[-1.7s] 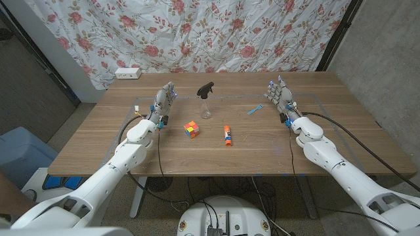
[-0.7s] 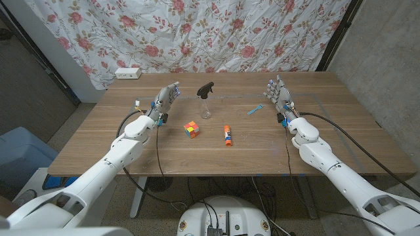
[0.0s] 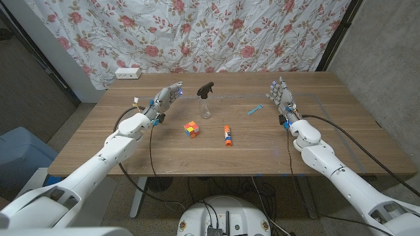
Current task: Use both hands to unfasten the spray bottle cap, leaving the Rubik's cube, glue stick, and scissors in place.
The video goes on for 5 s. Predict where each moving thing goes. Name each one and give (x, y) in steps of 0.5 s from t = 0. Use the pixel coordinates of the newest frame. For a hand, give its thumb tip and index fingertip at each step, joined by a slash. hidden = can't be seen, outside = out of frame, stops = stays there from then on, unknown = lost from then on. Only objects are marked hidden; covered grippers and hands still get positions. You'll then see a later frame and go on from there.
left hand: (178, 87)/(182, 82) (181, 88)/(184, 83) (185, 90)/(187, 84) (191, 95)/(192, 85) (195, 100)/(196, 90) (198, 105)/(199, 94) (201, 107)/(202, 97) (204, 108)/(204, 98) (206, 109)/(206, 99) stops
right hand: (274, 82)/(281, 77) (274, 82)/(281, 77) (274, 82)/(281, 77) (274, 83)/(281, 78) (274, 84)/(282, 78) (275, 84)/(283, 79) (278, 85)/(285, 80) (279, 86)/(288, 82) stops

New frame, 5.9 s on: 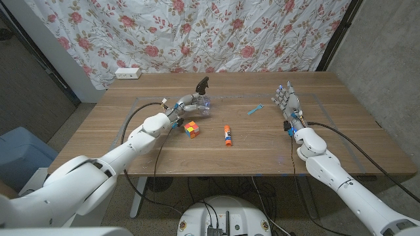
clear spray bottle with black trigger cap: (203, 98) (206, 95) (210, 92) (215, 91) (217, 90) (219, 90) (220, 89) (222, 89) (223, 90) (224, 92) (224, 94)
left hand: (209, 108)/(207, 100) (211, 105)/(209, 96) (215, 103)/(213, 94) (221, 103)/(217, 93) (224, 102)/(219, 92) (227, 101)/(220, 91) (228, 100)/(221, 89) (230, 99)/(222, 89) (231, 100)/(223, 89) stops
right hand: (280, 87)/(289, 81) (279, 82)/(286, 77) (277, 78)/(282, 72) (277, 75)/(278, 69) (274, 74)/(273, 70) (267, 71)/(265, 69) (259, 68)/(255, 66) (249, 66)/(245, 65) (237, 66)/(234, 65) (233, 71)/(229, 69) (227, 75)/(228, 71)

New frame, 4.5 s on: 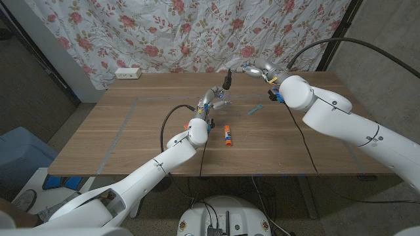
clear spray bottle with black trigger cap: (224, 92) (224, 94) (225, 95) (226, 96) (227, 97) (227, 97) (228, 97) (228, 97) stops
left hand: (231, 102)/(223, 91) (230, 104)/(224, 92) (231, 105)/(224, 93) (232, 106)/(225, 94) (234, 106)/(226, 94) (234, 106)/(226, 94) (234, 107)/(227, 94) (235, 107)/(227, 94) (236, 107)/(228, 94) stops
right hand: (233, 71)/(229, 69) (227, 75)/(228, 71) (224, 78)/(231, 73) (224, 81)/(232, 74) (224, 83)/(233, 75) (227, 84)/(234, 76) (228, 85)/(235, 76) (229, 86)/(235, 77) (230, 86)/(235, 76) stops

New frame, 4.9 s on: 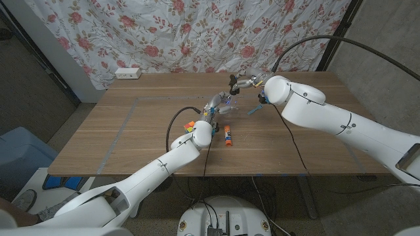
right hand: (232, 88)/(234, 77) (234, 87)/(234, 78) (237, 87)/(232, 80) (238, 88)/(233, 82) (239, 87)/(234, 82) (240, 87)/(235, 82) (241, 84)/(237, 80) (243, 80)/(240, 76) (243, 77)/(243, 74) (239, 77)/(242, 74) (235, 79)/(240, 76)

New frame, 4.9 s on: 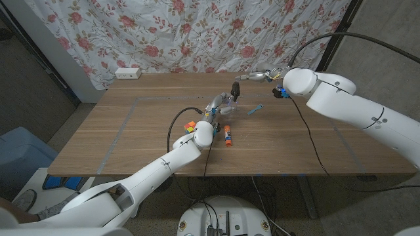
right hand: (236, 79)/(240, 75) (233, 82)/(239, 78) (232, 84)/(239, 80) (234, 86)/(240, 81) (233, 90)/(240, 83) (235, 92)/(239, 83) (236, 92)/(237, 84) (238, 92)/(236, 86) (239, 92)/(235, 87) stops

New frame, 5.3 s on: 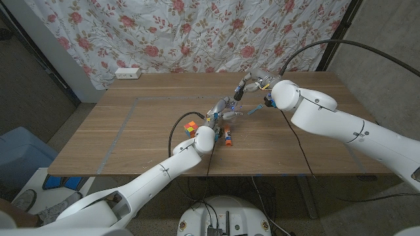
right hand: (243, 90)/(236, 90) (245, 88)/(239, 86) (247, 85)/(242, 82) (247, 79)/(246, 79) (245, 76)/(249, 79) (243, 76)/(249, 76) (244, 80)/(247, 75) (245, 83)/(245, 74) (241, 89)/(243, 75) (241, 93)/(240, 78) (241, 95)/(239, 79)

